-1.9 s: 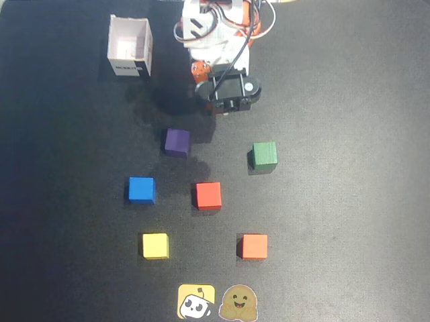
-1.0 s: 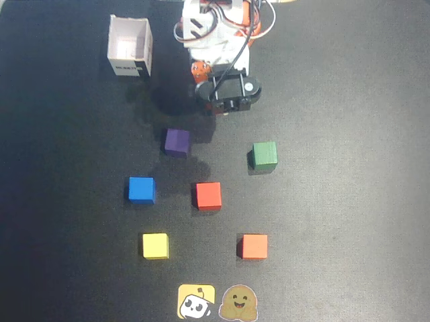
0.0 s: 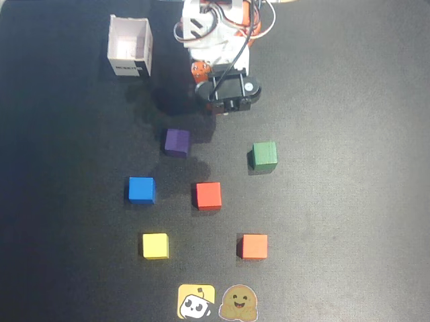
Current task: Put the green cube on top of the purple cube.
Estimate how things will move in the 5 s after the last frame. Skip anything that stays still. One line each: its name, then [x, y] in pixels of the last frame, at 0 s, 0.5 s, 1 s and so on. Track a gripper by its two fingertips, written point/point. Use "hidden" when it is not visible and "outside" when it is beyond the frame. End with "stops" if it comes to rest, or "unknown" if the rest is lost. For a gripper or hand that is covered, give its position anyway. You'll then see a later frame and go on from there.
green cube: [265, 156] [265, 156] [265, 156] [265, 156] [265, 156] [265, 156] hidden [265, 156] [265, 156] [267, 155] [243, 141]
gripper: [222, 111]/[221, 111] [222, 111]/[221, 111] [222, 111]/[221, 111] [221, 111]/[221, 111] [223, 111]/[222, 111] [233, 129]/[221, 129] [273, 147]/[254, 149] [277, 152]/[256, 155] [276, 155]/[256, 156] [276, 157]/[262, 158] [262, 148]/[248, 147]

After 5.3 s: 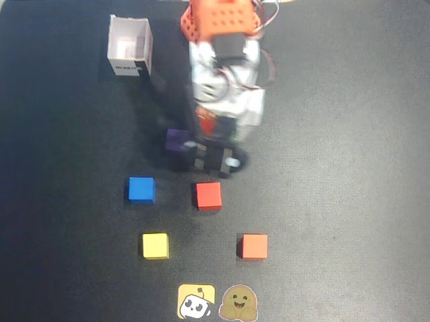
green cube: [225, 131] [182, 119] [169, 122] [171, 127] [172, 132] [174, 136] stops
gripper: [235, 136]/[221, 133] [190, 124]/[177, 117] [178, 127]/[165, 121] [184, 134]/[171, 129] [188, 140]/[175, 135] [187, 144]/[173, 139] [187, 144]/[172, 139] [187, 145]/[167, 138] [187, 147]/[166, 140] [211, 117]/[211, 117] [219, 115]/[219, 115]

